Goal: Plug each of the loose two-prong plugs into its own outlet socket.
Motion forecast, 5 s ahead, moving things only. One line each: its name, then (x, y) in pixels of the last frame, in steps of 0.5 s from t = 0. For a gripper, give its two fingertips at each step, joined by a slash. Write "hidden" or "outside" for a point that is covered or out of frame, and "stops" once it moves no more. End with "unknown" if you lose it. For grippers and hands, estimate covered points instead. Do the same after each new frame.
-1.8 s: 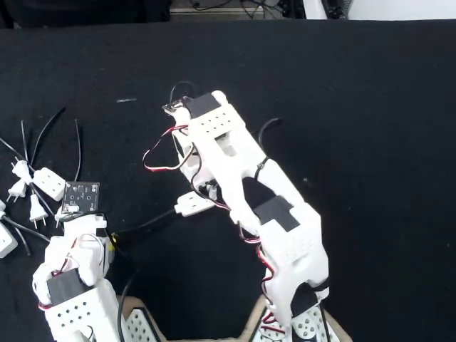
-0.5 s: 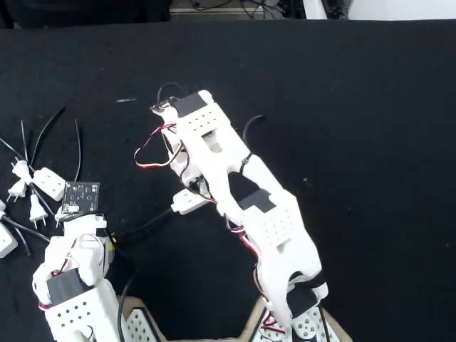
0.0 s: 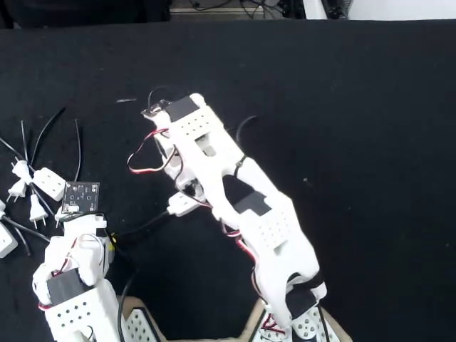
white outlet socket with black cord: (186, 201) (185, 202) (185, 203) (185, 203) (185, 203) (185, 203) (193, 196) (243, 161) (289, 139) (328, 139) (367, 138)
right gripper: (197, 197)/(204, 185) (194, 197)/(202, 185) (184, 198)/(197, 185) (185, 200)/(190, 181) (186, 206)/(183, 184) (186, 214)/(178, 193) (193, 206)/(188, 188) (238, 168)/(246, 154) (281, 144)/(298, 135) (320, 142)/(338, 136) (359, 140)/(379, 138)

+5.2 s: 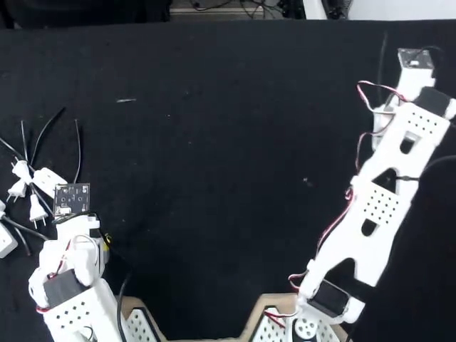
white outlet socket with black cord: (383, 138) (389, 143) (390, 148) (385, 151) (384, 150) (384, 149) hidden hidden hidden (400, 161) (400, 161)
white two-prong plug with black cord: hidden hidden hidden (373, 168) hidden hidden hidden hidden hidden (383, 175) (383, 175)
right gripper: (375, 140)/(395, 138) (381, 143)/(401, 142) (389, 142)/(410, 141) (388, 134)/(410, 135) (376, 138)/(397, 137) (379, 142)/(398, 140) (392, 132)/(410, 132) (383, 114)/(401, 114) (334, 105)/(351, 103) (241, 134)/(254, 126) (198, 175)/(208, 167)

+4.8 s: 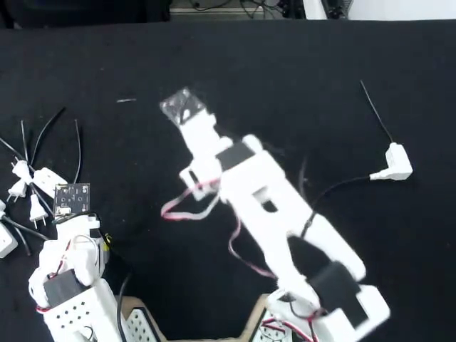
left gripper: (91, 242)/(105, 241) (91, 241)/(104, 239) (81, 223)/(94, 221) (53, 190)/(62, 188) (25, 182)/(32, 179) (20, 177)/(27, 175) (30, 189)/(40, 187) (12, 187)/(21, 183) outside outside outside
right gripper: (192, 168)/(204, 160) (206, 184)/(215, 177) (211, 191)/(220, 184) stops

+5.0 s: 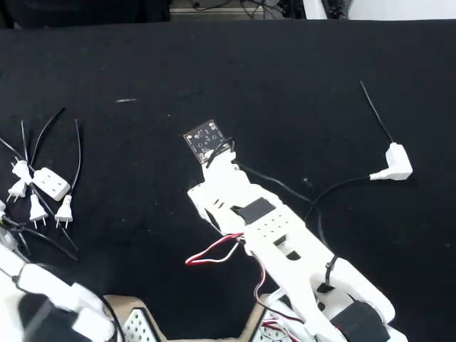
white outlet socket with black cord: (2, 240) (2, 240) (2, 240) (2, 240) (2, 240) hidden hidden hidden hidden hidden (144, 152)
left gripper: outside outside outside outside (0, 254)/(11, 233) (6, 256)/(18, 242) (11, 256)/(22, 246) outside outside outside (144, 149)/(160, 146)
right gripper: (211, 191)/(220, 184) (211, 191)/(220, 184) (211, 191)/(220, 184) (211, 191)/(220, 184) (211, 191)/(220, 184) (211, 191)/(220, 184) (211, 191)/(220, 184) (211, 191)/(220, 184) (226, 184)/(236, 178) (244, 175)/(255, 171) (258, 168)/(270, 165)

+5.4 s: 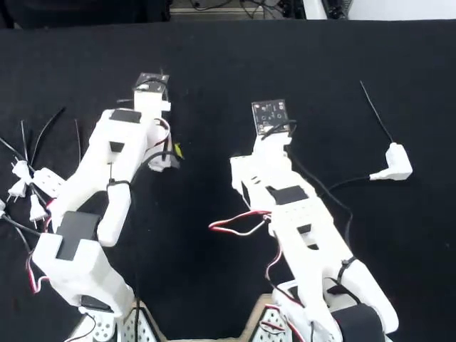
white outlet socket with black cord: (159, 154) (156, 150) (173, 151) (175, 150) (177, 150) (178, 149) (178, 149) (178, 148) (181, 147) (187, 147) (188, 152)
left gripper: (155, 157)/(183, 158) (123, 140)/(140, 138) (150, 160)/(162, 158) (148, 135)/(159, 133) (148, 120)/(157, 117) (149, 144)/(156, 137) (150, 162)/(156, 152) (149, 156)/(156, 148) (155, 149)/(161, 143) (173, 141)/(179, 135) (178, 143)/(185, 137)
right gripper: (255, 168)/(266, 165) (254, 168)/(266, 165) (254, 168)/(266, 165) (254, 168)/(266, 165) (254, 168)/(266, 165) (254, 168)/(266, 165) (254, 168)/(266, 165) (254, 168)/(266, 165) (252, 169)/(263, 166) (245, 173)/(256, 169) (244, 173)/(255, 170)

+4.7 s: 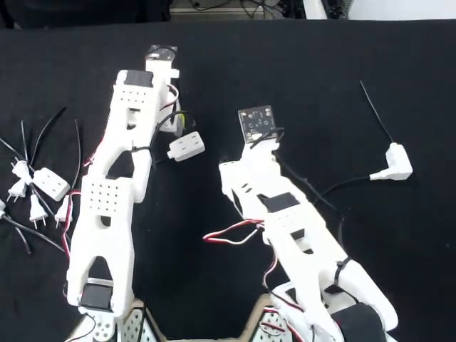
white outlet socket with black cord: (187, 147) (189, 156) (188, 163) (189, 165) (190, 165) (190, 165) (189, 167) (188, 172) stops
left gripper: (176, 137)/(183, 132) (179, 147)/(186, 140) (177, 153)/(184, 144) (173, 155)/(180, 146) (174, 149)/(180, 140) (173, 139)/(182, 133) (160, 156)/(170, 151) (161, 172)/(172, 168) (174, 147)/(184, 144) (193, 151)/(204, 148) (194, 156)/(209, 154)

